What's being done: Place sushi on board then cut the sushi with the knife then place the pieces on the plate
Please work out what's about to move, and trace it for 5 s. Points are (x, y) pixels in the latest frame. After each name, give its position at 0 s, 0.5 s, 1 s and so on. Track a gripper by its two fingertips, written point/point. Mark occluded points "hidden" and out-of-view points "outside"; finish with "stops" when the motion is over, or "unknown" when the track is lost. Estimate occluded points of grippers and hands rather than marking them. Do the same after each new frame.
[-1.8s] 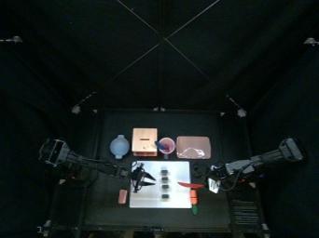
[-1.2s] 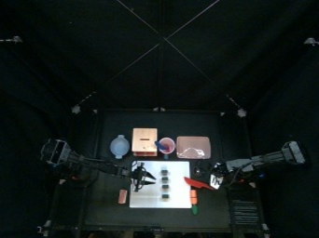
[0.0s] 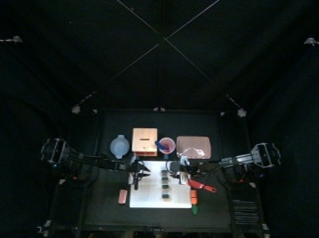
dark green sushi piece: (164, 172) (164, 172) hidden hidden hidden hidden (186, 147) stops
dark green sushi piece: (165, 179) (165, 179) (165, 179) (165, 179) (165, 179) (165, 179) (165, 179) (165, 179) (165, 179) (168, 176) (185, 157)
right gripper: (171, 168)/(170, 177) (164, 168)/(164, 176) (164, 169)/(164, 175) (169, 164)/(169, 169) (180, 152)/(178, 155) (186, 145)/(183, 150) (178, 156)/(175, 163) (167, 173)/(166, 180) (164, 177)/(164, 182) (168, 173)/(167, 177) (185, 154)/(183, 158)

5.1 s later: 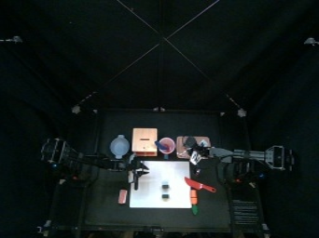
dark green sushi piece: (165, 187) (165, 187) (165, 187) (165, 187) (165, 187) (165, 187) hidden hidden hidden hidden (200, 150)
right gripper: (190, 150)/(187, 154) (193, 148)/(190, 153) (183, 155)/(180, 161) (172, 171)/(170, 178) (164, 183)/(164, 189) (166, 182)/(166, 187) (178, 167)/(177, 172) (195, 149)/(193, 153) (200, 147)/(198, 152) (194, 151)/(191, 157) (174, 181)/(173, 189)

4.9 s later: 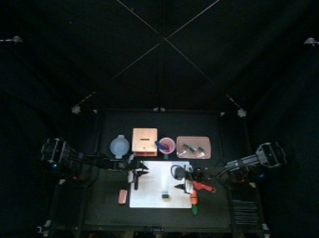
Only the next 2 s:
dark green sushi piece: (165, 197) (165, 197) (165, 197) (177, 174) (188, 152)
right gripper: (175, 179)/(174, 186) (166, 192)/(166, 199) (165, 194)/(165, 199) (177, 172)/(176, 176) (189, 149)/(187, 154)

